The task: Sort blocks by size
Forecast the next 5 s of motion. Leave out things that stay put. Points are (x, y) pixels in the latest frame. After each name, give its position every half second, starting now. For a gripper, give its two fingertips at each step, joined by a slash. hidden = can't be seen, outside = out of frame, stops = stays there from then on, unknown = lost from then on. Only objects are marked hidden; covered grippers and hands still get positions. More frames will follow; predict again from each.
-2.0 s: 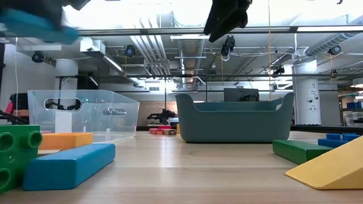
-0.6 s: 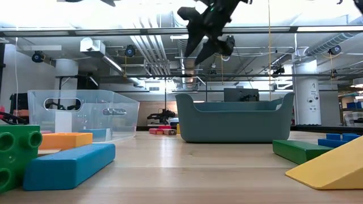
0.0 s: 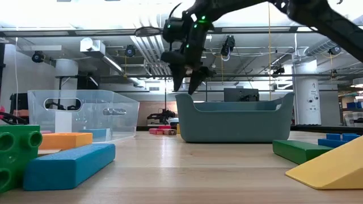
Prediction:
small yellow block: (181, 129) (181, 129) (181, 129) (181, 129) (187, 101) (193, 74) (196, 57) hidden hidden hidden hidden
right gripper: (176, 91)/(190, 94) (177, 104)/(189, 107) (178, 118)/(189, 119) (180, 131)/(188, 131) (186, 102)/(194, 102) (192, 74)/(201, 73) (216, 50)/(224, 47) (267, 34)/(273, 28) (304, 30)/(312, 23) (287, 81)/(309, 75) (270, 131)/(306, 128)

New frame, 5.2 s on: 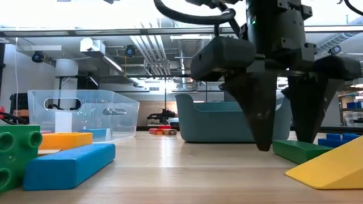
green rectangular block: (302, 151) (303, 152) (285, 150) (194, 143) (102, 136) (84, 135) stops
blue studded brick: (340, 142) (346, 142) (350, 142) stops
right gripper: (264, 151)/(305, 148) (265, 154)/(294, 150) (251, 147)/(270, 145) (176, 105)/(195, 110) (101, 62)/(120, 76) (126, 34)/(140, 47) (176, 10)/(184, 20) (173, 19)/(181, 29) (173, 19)/(181, 29) (176, 16)/(183, 28) (179, 14)/(185, 26)

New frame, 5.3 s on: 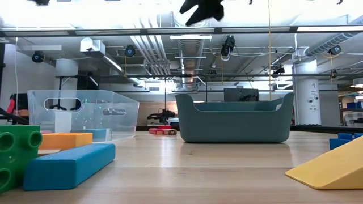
right gripper: (180, 12)/(187, 25) outside outside outside outside outside (209, 66)/(218, 65) (203, 63)/(210, 70) (207, 88)/(216, 93) (210, 114)/(222, 116) (221, 126)/(234, 127)

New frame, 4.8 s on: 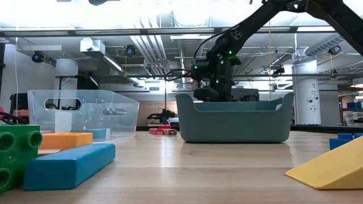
right gripper: (213, 129)/(226, 130) (234, 122)/(247, 123) (233, 126)/(245, 126) (233, 127)/(244, 127) (234, 129)/(243, 129) (231, 80)/(239, 81) (227, 15)/(233, 17) outside outside outside outside

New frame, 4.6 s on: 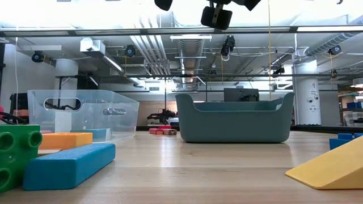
blue rectangular block: (94, 135) (94, 135) (94, 135) (96, 135) (100, 135) (104, 134) stops
red rectangular block: hidden hidden hidden (83, 73) (86, 99) (90, 125) (91, 135) stops
plain wooden block: (170, 132) (170, 132) (170, 132) (170, 132) (170, 132) (170, 132) (170, 132) (170, 132) (175, 132) (178, 131) (179, 131)
right gripper: outside outside outside (184, 27)/(190, 12) (182, 44)/(187, 37) (180, 61)/(183, 61) (173, 87)/(178, 87) (168, 116)/(176, 115) (175, 128)/(183, 129) (179, 119)/(187, 120) (178, 125)/(187, 126)

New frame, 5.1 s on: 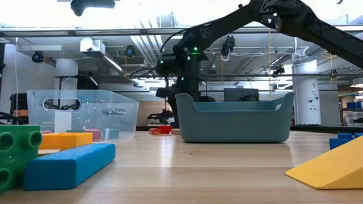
blue rectangular block: (106, 134) (106, 134) (106, 134) (106, 134) (106, 134) (106, 134) (106, 134) (106, 134) (108, 134) (117, 134) (117, 134)
plain wooden block: (179, 131) (179, 131) hidden (183, 9) hidden hidden hidden (102, 62) (90, 123) (85, 128) (85, 128)
left gripper: outside outside outside outside outside outside outside (95, 62)/(101, 58) (102, 65)/(103, 60) (123, 35)/(120, 29) (129, 13)/(130, 6)
right gripper: (177, 127)/(187, 128) (181, 132)/(189, 132) (182, 89)/(189, 90) (186, 3)/(189, 7) outside outside outside (188, 39)/(191, 54) (194, 47)/(198, 60) (220, 86)/(230, 90) (230, 123)/(244, 124)

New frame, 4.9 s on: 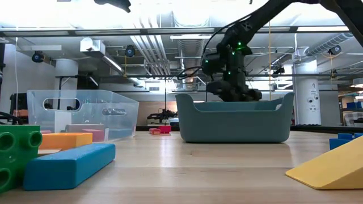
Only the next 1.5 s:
right gripper: (229, 123)/(244, 124) (233, 121)/(245, 122) (236, 119)/(246, 120) (238, 118)/(247, 119)

